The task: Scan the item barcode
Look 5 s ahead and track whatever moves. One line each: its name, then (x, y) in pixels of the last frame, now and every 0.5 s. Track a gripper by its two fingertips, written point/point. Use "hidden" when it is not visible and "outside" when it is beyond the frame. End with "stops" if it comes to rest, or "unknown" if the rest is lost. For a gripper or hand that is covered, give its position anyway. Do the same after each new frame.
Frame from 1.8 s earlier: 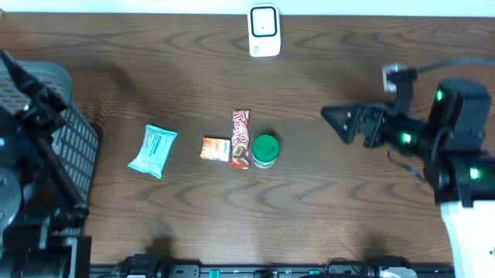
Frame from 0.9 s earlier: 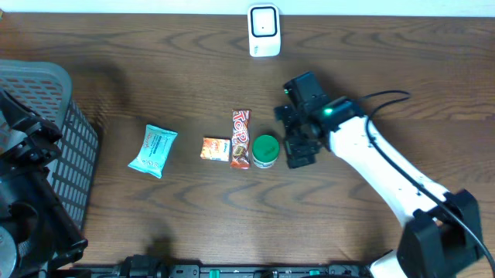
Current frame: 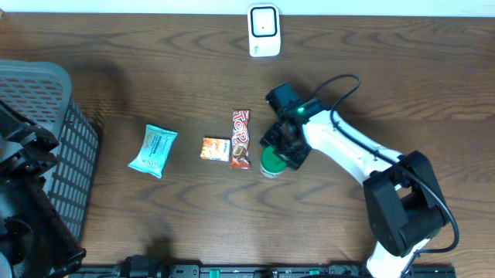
white jar with green lid: (273, 161) (281, 168) (281, 168) (283, 173) (291, 165) (293, 162) (293, 162) (293, 160) (286, 156) (280, 144) (288, 97)
robot's right gripper: (266, 146)/(285, 162) (276, 135)/(311, 153) (274, 152)/(288, 187) (279, 163)/(286, 188) (278, 147)/(308, 155) (270, 146)/(309, 154) (277, 161)/(311, 175) (281, 158)/(302, 169) (269, 150)/(285, 164) (262, 143)/(272, 161) (262, 95)/(275, 101)

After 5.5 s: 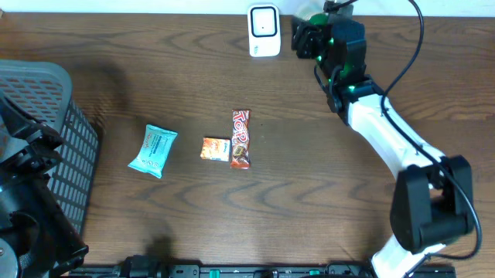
white jar with green lid: (312, 14) (279, 11) (260, 15) hidden hidden (474, 109) (476, 130) (478, 144) stops
robot's left gripper: outside outside outside outside outside outside outside/(15, 84) outside/(26, 84) outside stops
robot's right gripper: (294, 13)/(317, 17) (275, 11)/(297, 11) (248, 12)/(271, 8) (267, 20)/(289, 14) (378, 54)/(406, 55) (467, 110)/(487, 126) (473, 125)/outside (307, 86)/(349, 84) (238, 165)/(267, 138) (228, 187)/(248, 155) (227, 173)/(243, 143)

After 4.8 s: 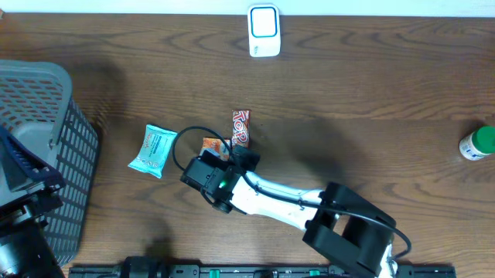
red candy bar: (241, 139) (247, 135) (245, 134) (243, 133) (270, 127) (270, 127) (271, 127) (275, 127) (276, 128) (279, 129) (284, 134)
small orange packet: (216, 149) hidden hidden (199, 160) stops
robot's left gripper: outside outside outside outside outside outside/(8, 121) stops
robot's right gripper: (228, 180)/(244, 149) (250, 152)/(252, 149) (225, 163)/(225, 163) (259, 135)/(259, 135) (281, 121)/(292, 122) (244, 98)/(244, 98) (249, 111)/(249, 111) (251, 118)/(251, 118) (271, 99)/(271, 99) (269, 112)/(269, 112) (278, 140)/(308, 142)

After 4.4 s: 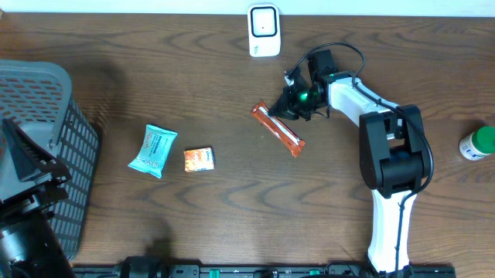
red candy bar: (278, 128) (283, 133) (289, 138) (295, 145) (292, 161) (289, 171) (291, 164) (294, 157) (292, 170) (290, 140) (302, 46)
robot's left gripper: outside/(8, 121) outside/(8, 121) outside/(7, 121) outside/(7, 121) outside/(7, 121) outside/(7, 121) outside/(7, 121) outside/(7, 121) outside/(7, 121) outside/(14, 121) (15, 169)/(72, 153)
robot's right gripper: (268, 111)/(268, 111) (280, 121)/(310, 126) (279, 145)/(304, 149) (297, 159)/(297, 159) (305, 135)/(306, 135) (277, 188)/(310, 201) (264, 172)/(292, 189) (297, 188)/(297, 188) (294, 197)/(294, 197) (292, 147)/(292, 147) (317, 34)/(317, 34)

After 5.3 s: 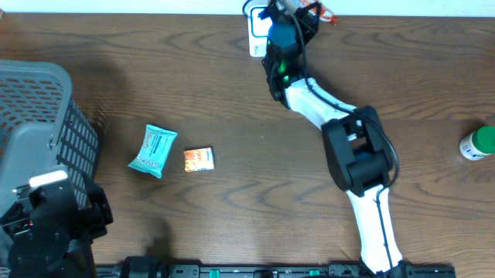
red candy bar: (309, 9) (297, 23) (285, 36) (274, 43) (310, 22) (381, 26) (427, 60) hidden hidden hidden hidden
robot's left gripper: (30, 183)/(84, 171) (46, 212)/(97, 205) stops
robot's right gripper: (318, 2)/(318, 2) (301, 16)/(301, 16) (287, 44)/(287, 44) (277, 44)/(277, 44) outside outside (478, 85)/(478, 85) outside (361, 51)/(395, 68) (193, 145)/(230, 144) (178, 152)/(215, 150)

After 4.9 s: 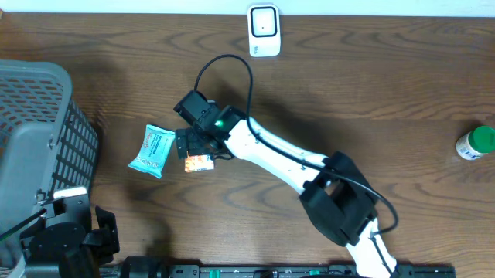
small orange packet: (199, 160) (211, 153) (224, 147) (240, 139) (258, 131) hidden hidden hidden hidden hidden hidden
robot's right gripper: (177, 147)/(214, 145) (176, 163)/(209, 159) (198, 149)/(221, 148) (247, 147)/(271, 148) (246, 130)/(264, 129) (257, 52)/(279, 49) outside outside (258, 16)/(276, 15) (302, 28)/(327, 26) (481, 78)/outside

